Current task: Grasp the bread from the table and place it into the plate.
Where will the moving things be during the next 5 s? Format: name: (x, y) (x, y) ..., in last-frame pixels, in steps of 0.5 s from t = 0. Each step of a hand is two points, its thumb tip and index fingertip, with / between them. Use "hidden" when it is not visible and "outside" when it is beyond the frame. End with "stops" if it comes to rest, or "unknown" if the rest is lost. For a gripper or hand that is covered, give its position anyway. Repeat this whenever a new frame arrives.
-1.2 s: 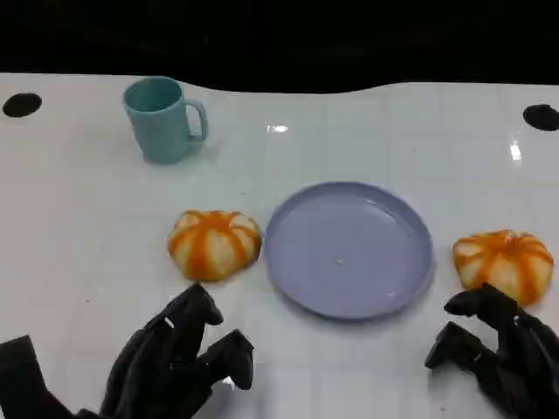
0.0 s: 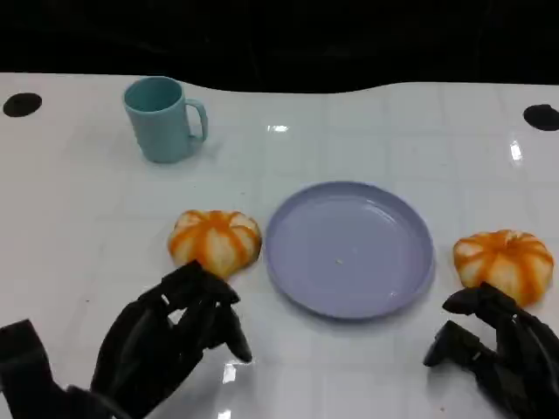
orange-striped bread bun: (215, 245) (215, 245) (215, 245) (215, 245) (215, 245) (215, 245) (216, 244) (221, 209) (269, 190) (344, 197) (357, 211)
left black robot hand: (248, 359)/(236, 299) (244, 313)/(253, 242) (229, 310)/(249, 220) (216, 297)/(244, 199) (219, 287)/(241, 204) (221, 273)/(237, 212) (223, 266)/(236, 217) (234, 229)/(231, 185) (280, 214)/(278, 167) (345, 229)/(360, 174) (355, 244)/(376, 194)

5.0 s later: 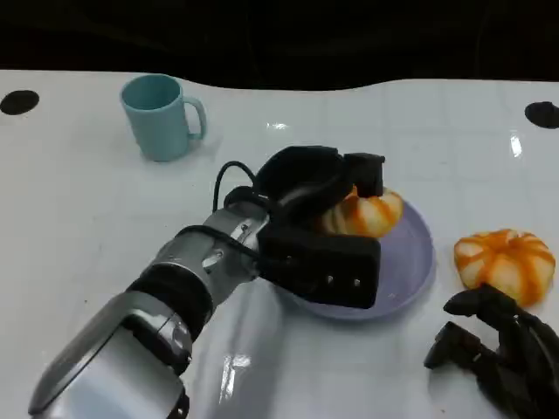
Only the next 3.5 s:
orange-striped bread bun: (357, 211) (364, 260) (363, 270) stops
left black robot hand: (355, 244)/(376, 194) (346, 245)/(374, 192) (345, 235)/(372, 167) (287, 250)/(332, 155) (269, 280)/(280, 189) (274, 325)/(249, 249) (259, 380)/(228, 311) (254, 375)/(224, 308)

